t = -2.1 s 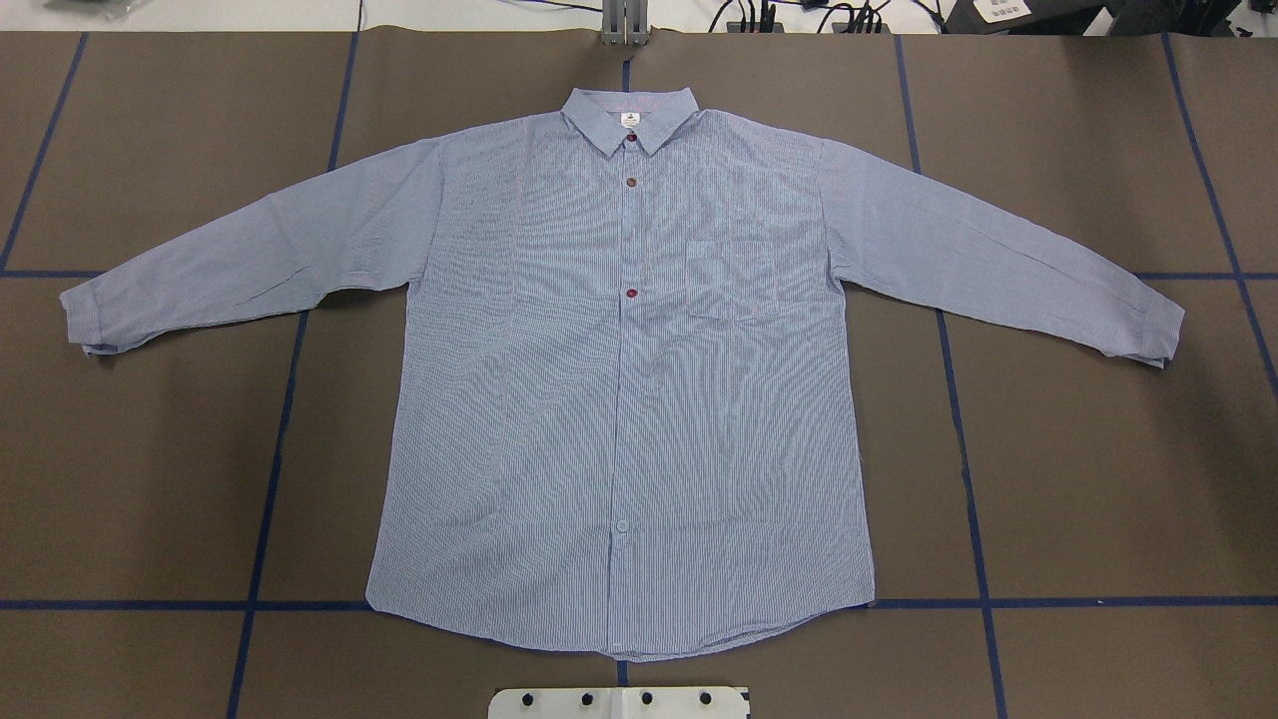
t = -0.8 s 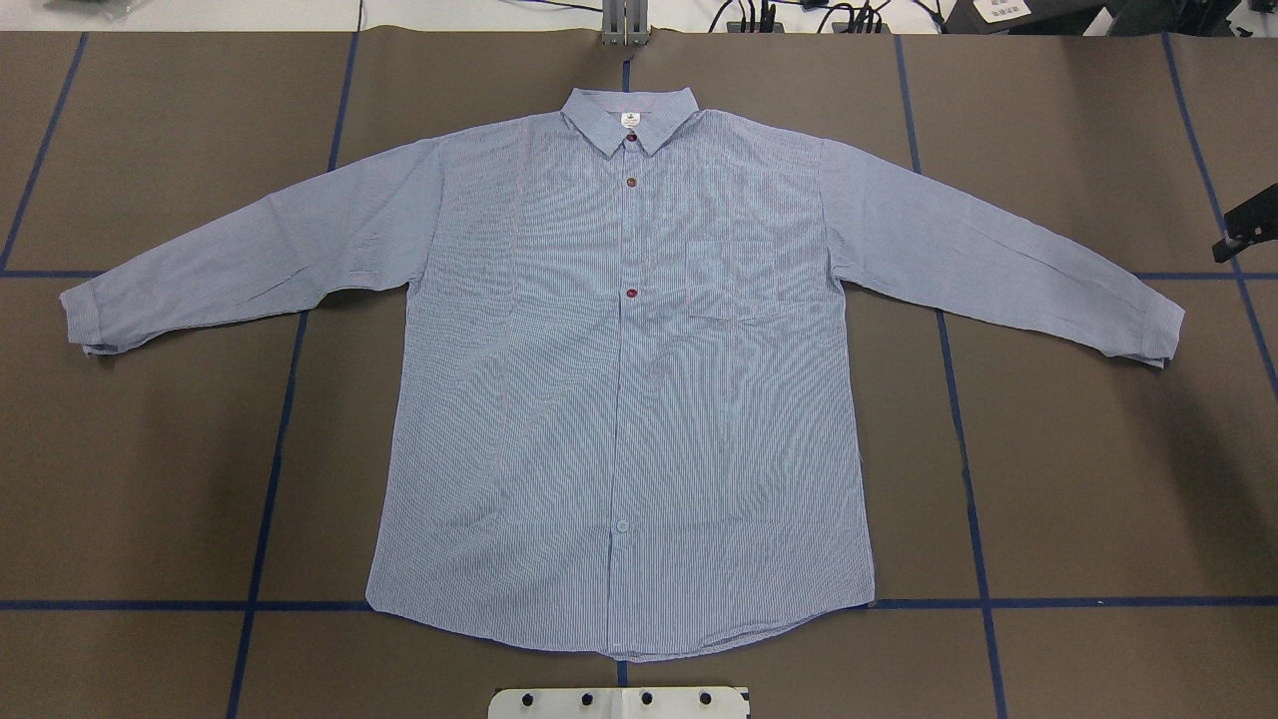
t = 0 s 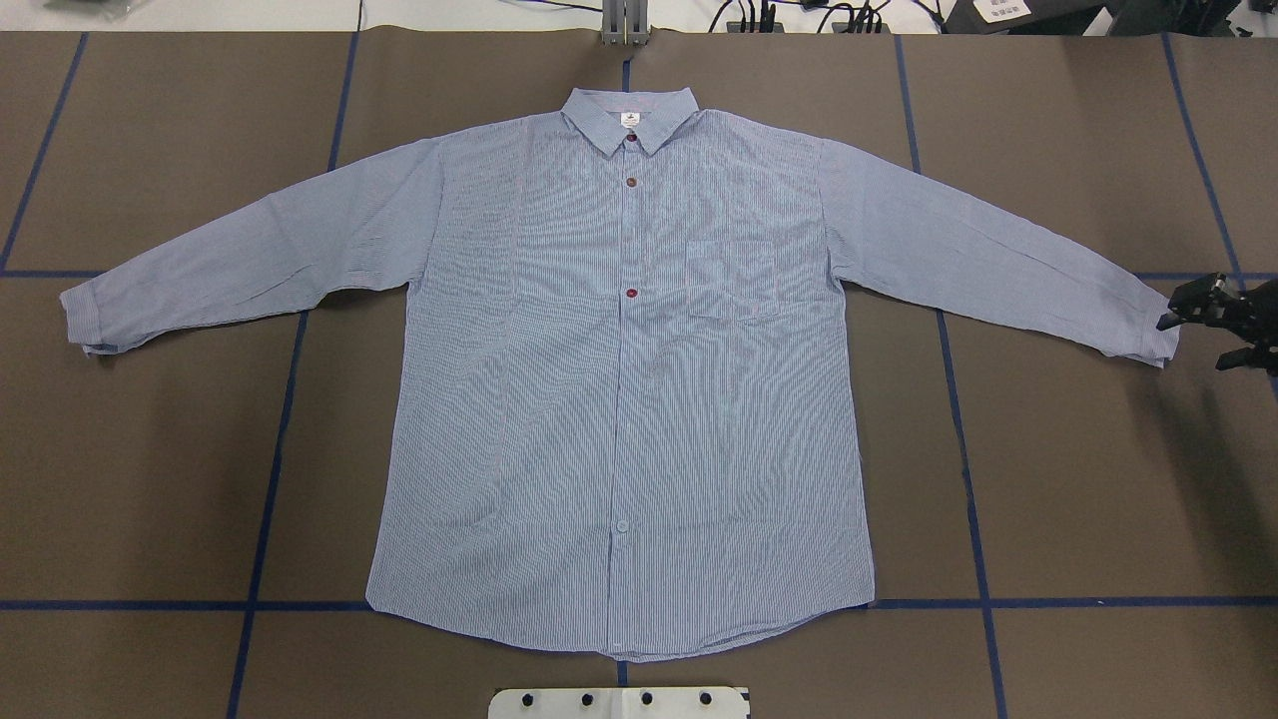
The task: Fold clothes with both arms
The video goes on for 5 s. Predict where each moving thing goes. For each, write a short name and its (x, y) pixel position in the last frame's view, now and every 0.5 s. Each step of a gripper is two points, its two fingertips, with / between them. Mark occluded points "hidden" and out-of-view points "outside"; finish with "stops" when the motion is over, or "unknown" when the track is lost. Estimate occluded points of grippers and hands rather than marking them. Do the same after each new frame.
light blue striped shirt: (623, 359) (623, 359) (623, 359) (623, 359) (622, 359) (608, 361) (593, 363) (578, 367) stops
robot's right gripper: (1161, 325)/(1216, 361) (1136, 336)/(1186, 369) (1136, 340)/(1183, 372) (1147, 352)/(1166, 365) (1143, 347)/(1144, 347) (1015, 251)/(1016, 251) (807, 176)/(808, 177) (615, 161)/(616, 161) (542, 180)/(542, 180) (509, 202)/(510, 203) (470, 208)/(486, 216)

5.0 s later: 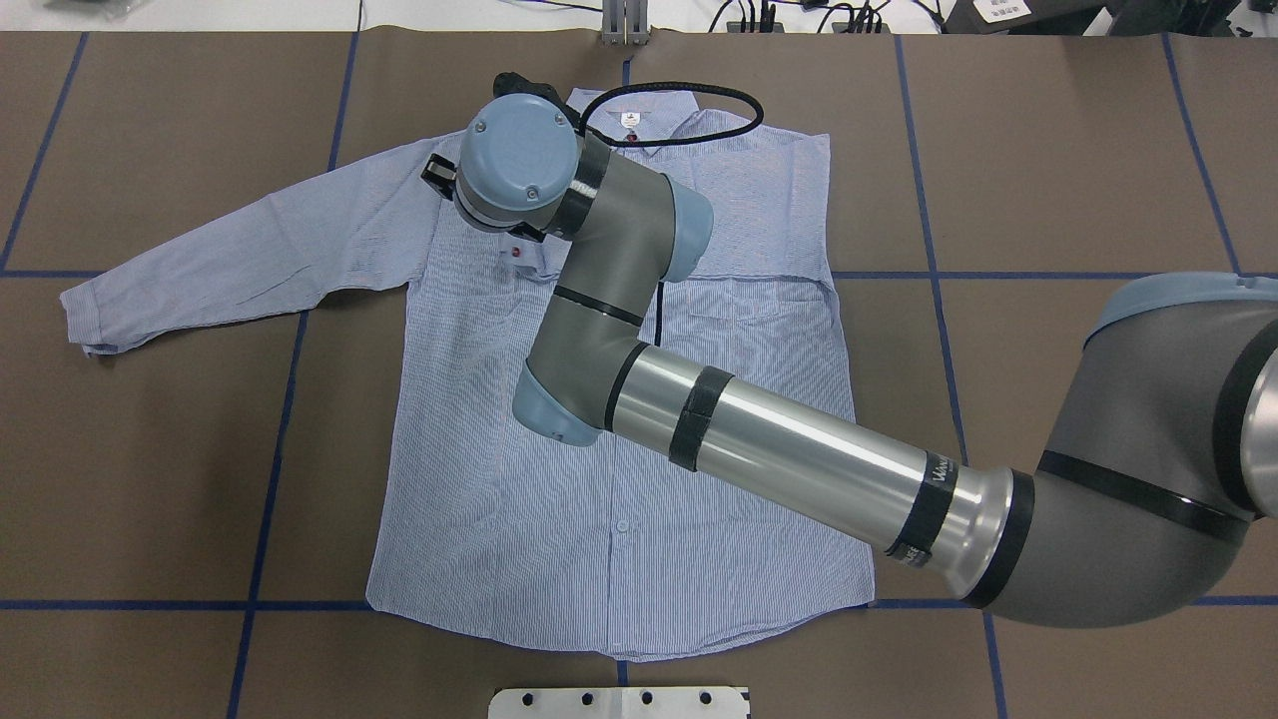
light blue striped shirt: (575, 369) (575, 369) (575, 369) (575, 369) (575, 369) (575, 370) (588, 371) (602, 375) (615, 379) (622, 385) (623, 385)
robot's left gripper: outside outside outside/(53, 265) (38, 324)/(82, 314) (58, 351)/(93, 342) (80, 348)/(80, 348) (172, 270)/(172, 270) (362, 162)/(363, 162) (559, 150)/(559, 150) (661, 175)/(661, 175) (700, 208)/(700, 208)
robot's right gripper: (473, 208)/(486, 216) (410, 182)/(475, 225) (505, 173)/(570, 221) (570, 179)/(634, 224) (571, 179)/(635, 224) (573, 174)/(637, 220) (638, 156)/(700, 204) (738, 156)/(801, 199) (780, 170)/(845, 208) (809, 191)/(873, 228) (816, 196)/(880, 233)

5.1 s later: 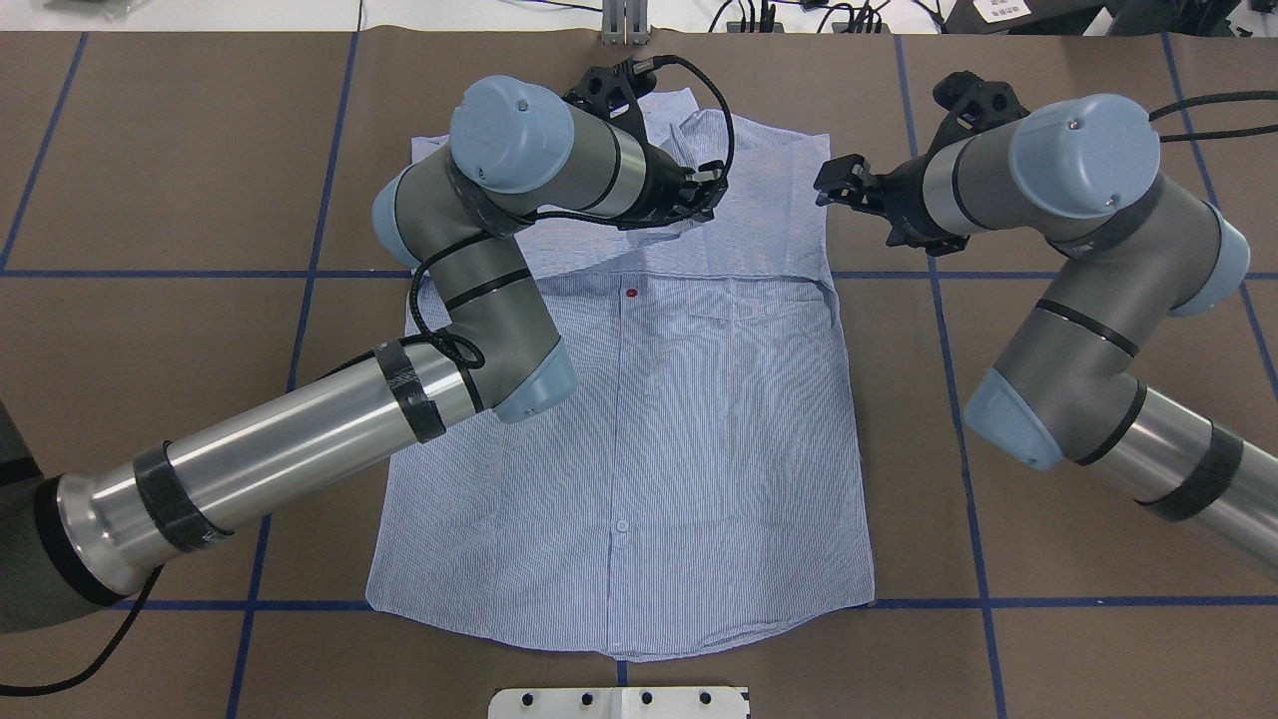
robot's left gripper: (707, 213)/(708, 213) (729, 222)/(732, 221) (692, 227)/(754, 199) (582, 250)/(645, 220) (513, 278)/(573, 250) (503, 287)/(563, 259) (504, 289)/(565, 261) (504, 290)/(565, 263) (500, 293)/(561, 265) (486, 358)/(544, 324) (452, 486)/(523, 457)
robot's right gripper: (825, 200)/(889, 237) (878, 230)/(944, 263) (889, 266)/(954, 301) (817, 395)/(878, 441) (828, 510)/(887, 561) (843, 556)/(899, 605) (840, 575)/(893, 621) (843, 576)/(886, 614) (846, 578)/(882, 610) (859, 592)/(863, 595) (860, 582)/(861, 583)

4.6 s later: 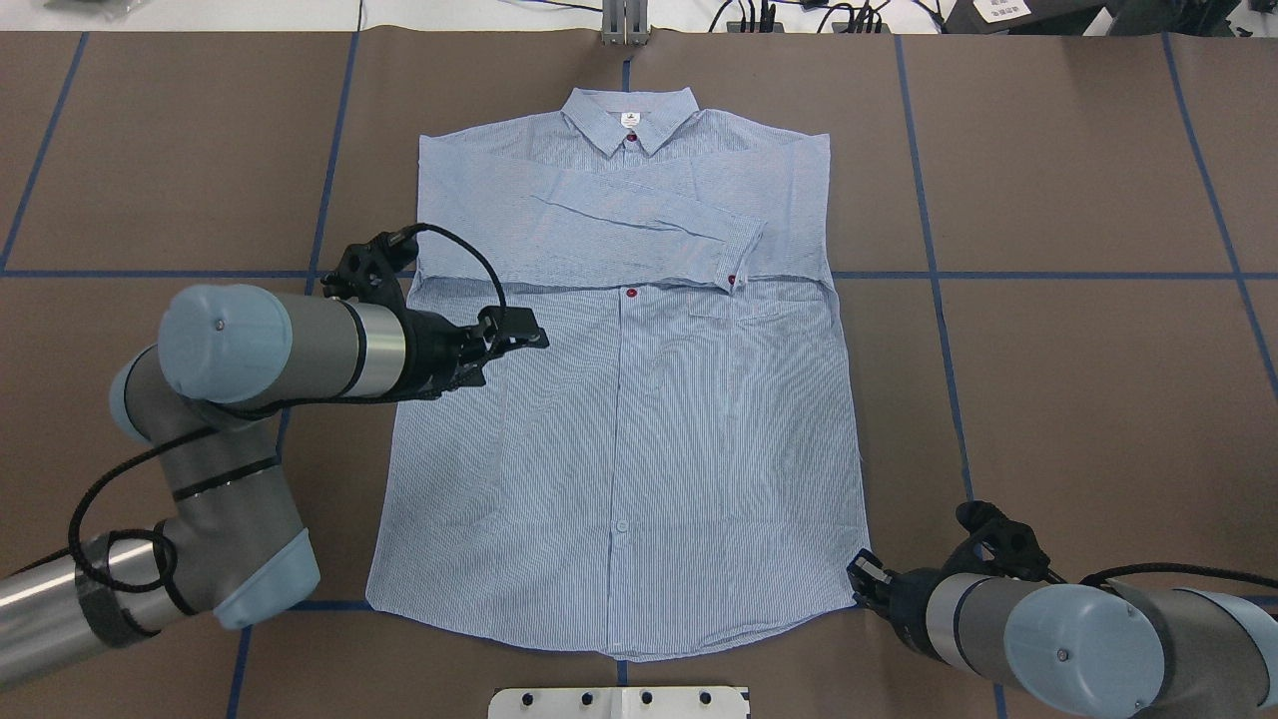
light blue striped shirt: (623, 385) (623, 385) (623, 385) (623, 385) (623, 385) (623, 385) (623, 385) (623, 385) (624, 389) (625, 381) (625, 339)
robot's left gripper: (486, 375)/(544, 342) (436, 502)/(509, 475) (344, 556)/(412, 536) (336, 568)/(395, 549) (344, 585)/(395, 569) (348, 591)/(395, 576) (352, 596)/(395, 582) (364, 596)/(386, 589) (380, 599)/(380, 599) (392, 607)/(392, 607) (385, 461)/(386, 461)
robot's right gripper: (860, 592)/(861, 594) (860, 580)/(861, 581) (861, 579)/(861, 579) (861, 578)/(861, 579) (861, 579)/(862, 580) (861, 579)/(862, 580) (861, 580)/(862, 580) (861, 580)/(862, 580) (861, 578)/(862, 578) (868, 550)/(869, 551) (892, 439)/(892, 441)

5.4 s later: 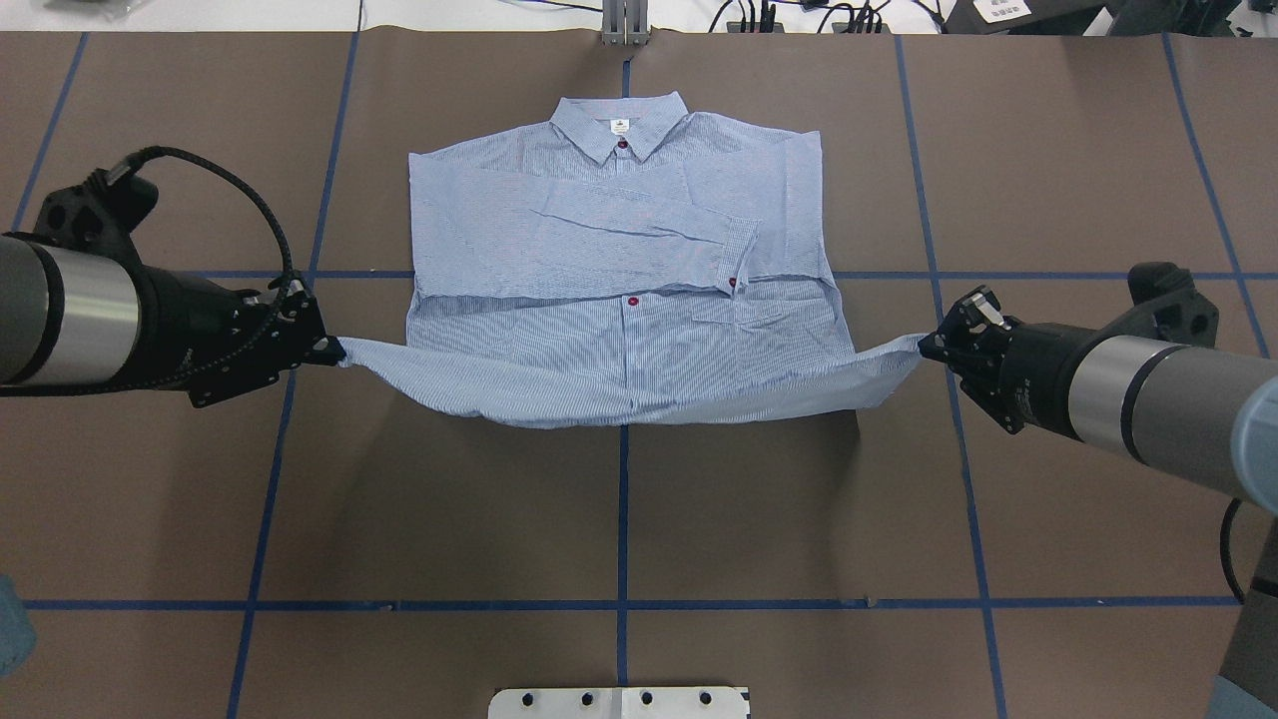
light blue striped shirt: (625, 274) (620, 253) (617, 251) (620, 244) stops
robot's left gripper: (336, 349)/(336, 348) (310, 275)/(311, 275) (363, 195)/(363, 194) (392, 151)/(392, 150) (410, 131)/(411, 130) (402, 151)/(409, 142) (384, 159)/(410, 131) (362, 136)/(388, 105) (351, 139)/(378, 108) stops
robot's right gripper: (926, 341)/(926, 342) (906, 257)/(907, 259) (847, 185)/(848, 186) (837, 142)/(837, 143) (817, 149)/(817, 150) (780, 140)/(781, 141) (787, 73)/(816, 111) (791, 107)/(834, 162) (813, 262)/(855, 317) (808, 315)/(849, 368) (798, 290)/(827, 339)

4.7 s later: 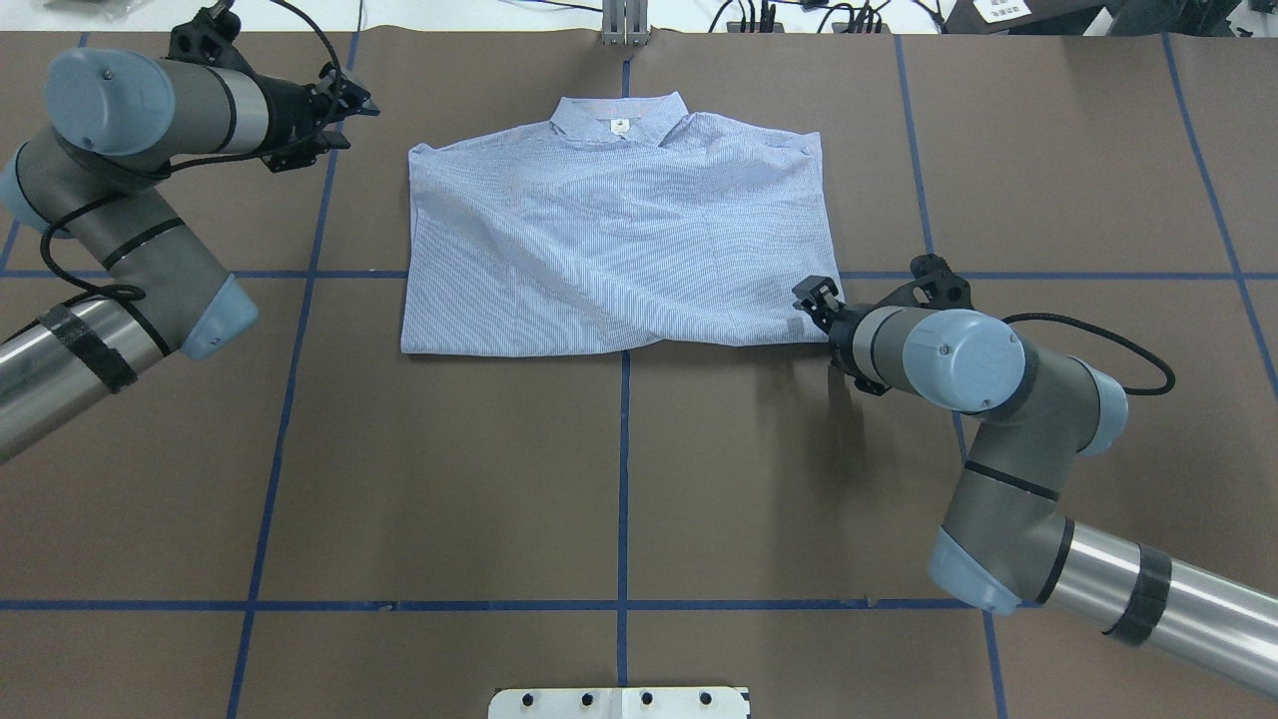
light blue striped shirt: (623, 236) (621, 236) (644, 264) (672, 334) (699, 432) (709, 469) stops
robot's left gripper: (346, 140)/(373, 110) (346, 141)/(374, 111) (354, 139)/(381, 108) (425, 216)/(451, 182) (426, 330)/(455, 295) (421, 362)/(451, 328) (443, 421)/(476, 386) (426, 447)/(463, 412) (437, 451)/(471, 419) (462, 445)/(477, 431) (466, 418)/(467, 417)
robot's right gripper: (800, 303)/(836, 356) (803, 293)/(824, 329) (833, 333)/(834, 334) (810, 504)/(810, 505) (789, 665)/(790, 666) (800, 707)/(808, 713) (785, 647)/(834, 691) (788, 574)/(848, 635) (809, 525)/(865, 586) (814, 517)/(869, 578) (818, 511)/(873, 572)

